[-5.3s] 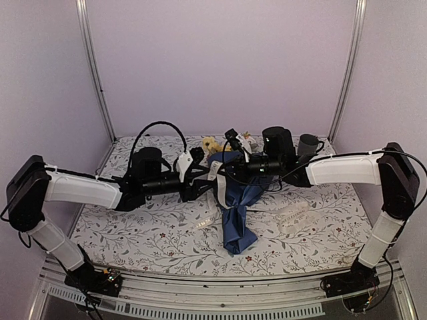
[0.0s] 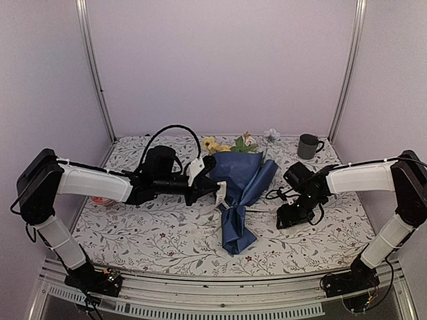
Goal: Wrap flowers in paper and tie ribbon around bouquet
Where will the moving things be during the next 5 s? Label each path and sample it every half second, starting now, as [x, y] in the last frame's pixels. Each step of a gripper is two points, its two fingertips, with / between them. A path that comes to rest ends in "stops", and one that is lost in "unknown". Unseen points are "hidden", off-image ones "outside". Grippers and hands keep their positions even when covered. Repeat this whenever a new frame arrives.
robot's left gripper: [219, 188]/[219, 188] [219, 188]/[219, 189] [224, 195]/[224, 195] [226, 201]/[226, 201] [226, 204]/[226, 204] [225, 209]/[225, 209] [225, 210]/[225, 210] [226, 209]/[226, 209] [221, 191]/[221, 191] stops
robot's right gripper: [277, 228]/[292, 224] [281, 201]/[281, 201] [217, 85]/[218, 85] [163, 127]/[163, 127] [147, 138]/[164, 140] [158, 147]/[179, 147] [177, 192]/[198, 186] [185, 172]/[203, 168] [220, 176]/[223, 173] [219, 185]/[220, 182] [221, 190]/[222, 186]

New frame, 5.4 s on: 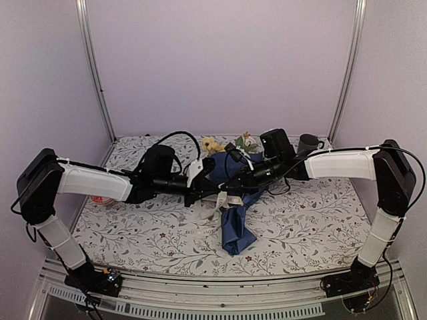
cream ribbon: [218, 208] [219, 209] [220, 211] [222, 212] [223, 214] [225, 215] [226, 216] [227, 218] [229, 219] [230, 221] [232, 222]
robot's left gripper: [219, 190]/[220, 191] [178, 156]/[194, 165] [161, 180]/[174, 184] [174, 185]/[174, 185] [221, 189]/[221, 189] [285, 213]/[285, 213] [284, 200]/[285, 221] [256, 180]/[261, 204] [207, 173]/[217, 185] [218, 181]/[224, 191] [225, 186]/[225, 186]
robot's right gripper: [222, 189]/[222, 189] [222, 189]/[222, 189] [221, 193]/[221, 193] [219, 185]/[219, 185] [221, 174]/[221, 174] [222, 175]/[222, 175] [223, 179]/[223, 179] [223, 179]/[223, 179] [220, 175]/[220, 175] [219, 176]/[219, 176] [219, 179]/[220, 179]

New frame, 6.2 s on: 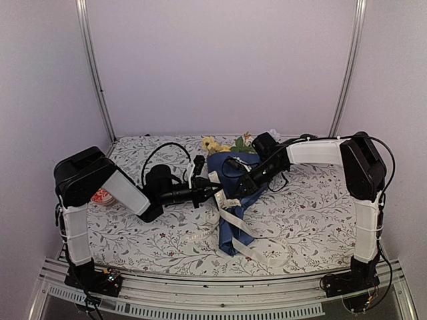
cream ribbon: [235, 225] [235, 225] [235, 224] [236, 223] [237, 223] [238, 224] stops
robot's left gripper: [222, 186]/[222, 186] [221, 186]/[221, 186] [220, 185]/[220, 185] [220, 188]/[221, 189] [197, 189]/[206, 190] [226, 179]/[228, 194] [230, 208]/[228, 220] [232, 213]/[232, 213] [231, 215]/[231, 215] [227, 213]/[227, 213] [225, 210]/[225, 211]
robot's right gripper: [230, 198]/[232, 197] [228, 202]/[229, 201] [229, 200]/[229, 200] [231, 197]/[231, 197] [232, 199]/[232, 199] [233, 200]/[233, 200] [233, 200]/[233, 200] [232, 200]/[233, 200] [234, 201]/[234, 201] [230, 180]/[231, 180] [234, 200]/[237, 199]

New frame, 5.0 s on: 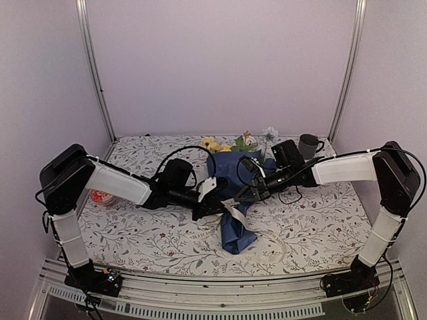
robot's left gripper: [226, 210]/[226, 210] [225, 207]/[225, 208] [223, 207]/[223, 209] [226, 184]/[226, 191] [226, 199]/[227, 206] [229, 200]/[229, 208] [229, 200]/[230, 205] [232, 200]/[232, 200] [233, 199]/[233, 199] [231, 194]/[232, 197] [230, 190]/[231, 197]
robot's right gripper: [235, 200]/[237, 200] [229, 204]/[231, 203] [232, 212]/[232, 212] [234, 214]/[234, 214] [235, 214]/[235, 214] [236, 217]/[236, 217] [237, 221]/[238, 221] [236, 218]/[236, 218] [236, 211]/[236, 211] [235, 206]/[235, 206] [235, 204]/[236, 205]

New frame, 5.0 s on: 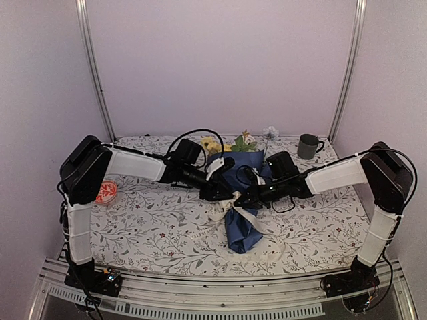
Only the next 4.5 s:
robot's left gripper: [231, 190]/[232, 197] [233, 198]/[233, 198] [230, 195]/[230, 195] [228, 192]/[228, 194] [232, 193]/[233, 200] [235, 197]/[235, 200] [232, 198]/[232, 198] [229, 196]/[229, 196] stops
robot's right gripper: [236, 204]/[236, 204] [237, 206]/[237, 206] [237, 200]/[237, 200] [240, 203]/[240, 203] [241, 204]/[241, 204] [242, 206]/[242, 206] [242, 206]/[242, 206] [238, 202]/[239, 202] [234, 198]/[235, 198] [231, 195]/[231, 196]

